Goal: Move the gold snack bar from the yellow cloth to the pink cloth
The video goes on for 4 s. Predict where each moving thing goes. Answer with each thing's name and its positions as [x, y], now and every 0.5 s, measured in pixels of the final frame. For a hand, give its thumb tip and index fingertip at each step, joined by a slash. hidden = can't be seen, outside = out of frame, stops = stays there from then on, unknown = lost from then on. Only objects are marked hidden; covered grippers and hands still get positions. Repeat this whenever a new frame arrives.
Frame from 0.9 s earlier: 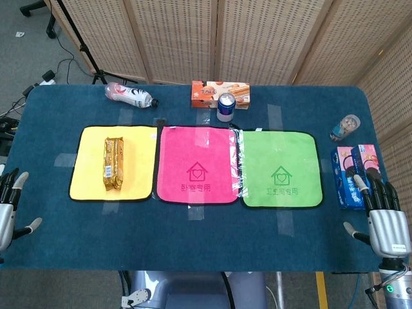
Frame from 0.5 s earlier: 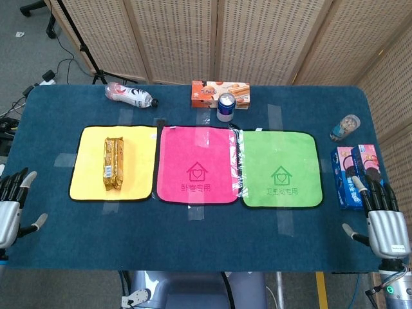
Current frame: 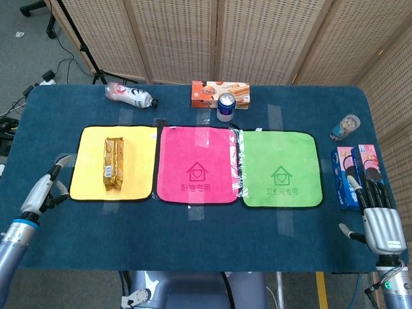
gold snack bar: [113, 164] [113, 164] [116, 164] [128, 165] [149, 165] [170, 166] [188, 169] stops
left robot hand: [58, 183]/[70, 156] [76, 169]/[86, 147] [92, 163]/[101, 142] [114, 163]/[122, 142] [138, 162]/[146, 142] [160, 162]/[170, 142] [179, 163]/[189, 144] [166, 158]/[165, 130] [101, 177]/[90, 133]

